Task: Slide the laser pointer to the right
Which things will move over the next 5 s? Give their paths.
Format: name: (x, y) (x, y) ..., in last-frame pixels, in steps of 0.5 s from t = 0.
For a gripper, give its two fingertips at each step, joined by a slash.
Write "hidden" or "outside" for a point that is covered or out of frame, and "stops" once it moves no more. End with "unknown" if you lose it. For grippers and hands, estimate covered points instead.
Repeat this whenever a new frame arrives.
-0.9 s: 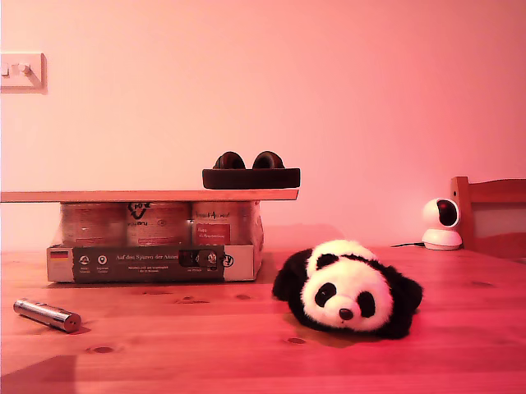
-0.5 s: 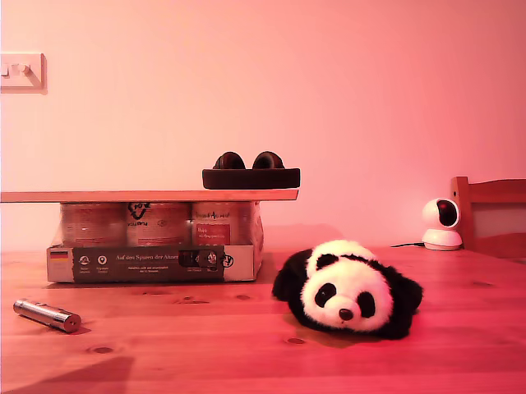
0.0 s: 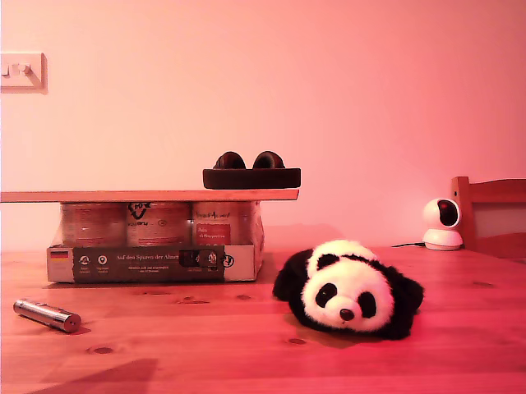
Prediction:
left gripper: outside outside outside outside (0, 282)/(4, 268) (0, 302)/(13, 288) (12, 306)/(33, 292) (33, 297)/(60, 281) (28, 304)/(59, 289) (24, 315)/(52, 302) (41, 317)/(62, 306)
right gripper: outside (514, 61)/(510, 49) (485, 83)/(481, 72) (479, 98)/(473, 85) (476, 104)/(470, 90) (475, 102)/(469, 88) (474, 100)/(468, 86) (473, 100)/(468, 85) (471, 92)/(466, 78) stops

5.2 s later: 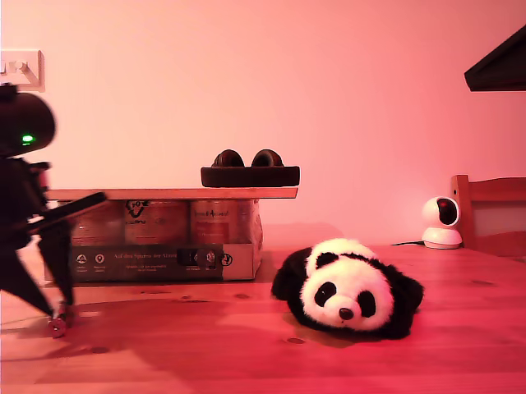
silver laser pointer: (60, 319) (113, 314) (167, 313) (201, 314) (214, 312) (226, 310) (233, 309) stops
left gripper: (52, 315)/(71, 305) (102, 308)/(124, 302) (161, 308)/(179, 301) (192, 313)/(208, 306) (194, 305)/(206, 299) (197, 296)/(204, 293) (197, 264)/(202, 261) (196, 194)/(201, 190) (155, 156)/(161, 151) (90, 138)/(95, 133) (38, 127)/(43, 120)
right gripper: (470, 89)/(464, 75) (470, 89)/(464, 75) (470, 89)/(464, 75) (470, 89)/(464, 75) (470, 89)/(464, 75) (470, 89)/(464, 75) (471, 89)/(465, 75) (471, 91)/(466, 77) (483, 95)/(478, 83) (502, 101)/(499, 90) outside

